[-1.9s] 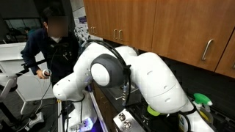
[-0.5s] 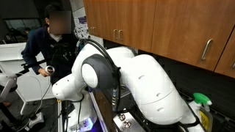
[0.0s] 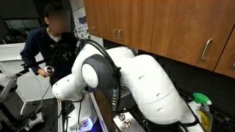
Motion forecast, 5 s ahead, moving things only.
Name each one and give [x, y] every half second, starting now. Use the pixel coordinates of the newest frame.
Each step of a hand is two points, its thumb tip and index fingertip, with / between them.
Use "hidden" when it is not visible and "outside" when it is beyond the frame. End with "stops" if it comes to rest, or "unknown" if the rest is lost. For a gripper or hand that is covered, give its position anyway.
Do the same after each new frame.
white VR controller: [49, 70] [51, 71] [52, 73] [52, 73] [51, 74] [50, 74] [51, 74] [51, 74] [54, 74] [54, 76] [50, 77]
human hand: [46, 71]/[49, 76] [49, 72]/[51, 76] [50, 73]/[54, 77] [50, 74]/[53, 78] [48, 75]/[51, 79] [48, 75]/[51, 79] [48, 74]/[51, 79] [48, 74]/[51, 78] [52, 75]/[54, 79] [51, 76]/[53, 81] [47, 77]/[49, 82]

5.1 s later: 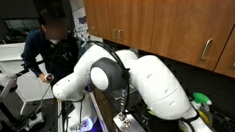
white VR controller: [49, 78] [49, 79] [49, 80] [49, 80] [51, 79] [53, 78] [54, 77] [54, 77] [55, 78] [57, 79] [57, 79]
human hand: [46, 77]/[47, 82] [47, 77]/[47, 82] [48, 77]/[47, 82] [49, 77]/[47, 82] [52, 76]/[49, 80] [54, 75]/[51, 79] [54, 74]/[52, 78] [51, 74]/[51, 78] [53, 76]/[54, 80] [55, 77]/[55, 81] [55, 77]/[56, 82]

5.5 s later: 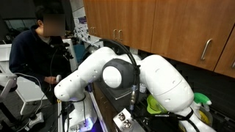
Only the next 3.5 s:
white VR controller: [58, 79] [54, 72] [51, 64] [48, 57] [50, 53] [52, 49] hidden hidden
human hand: [56, 78]/[56, 82] [53, 70]/[54, 75] [50, 63]/[52, 68] [48, 56]/[51, 62] [50, 52]/[53, 56] [53, 50]/[56, 52] outside outside

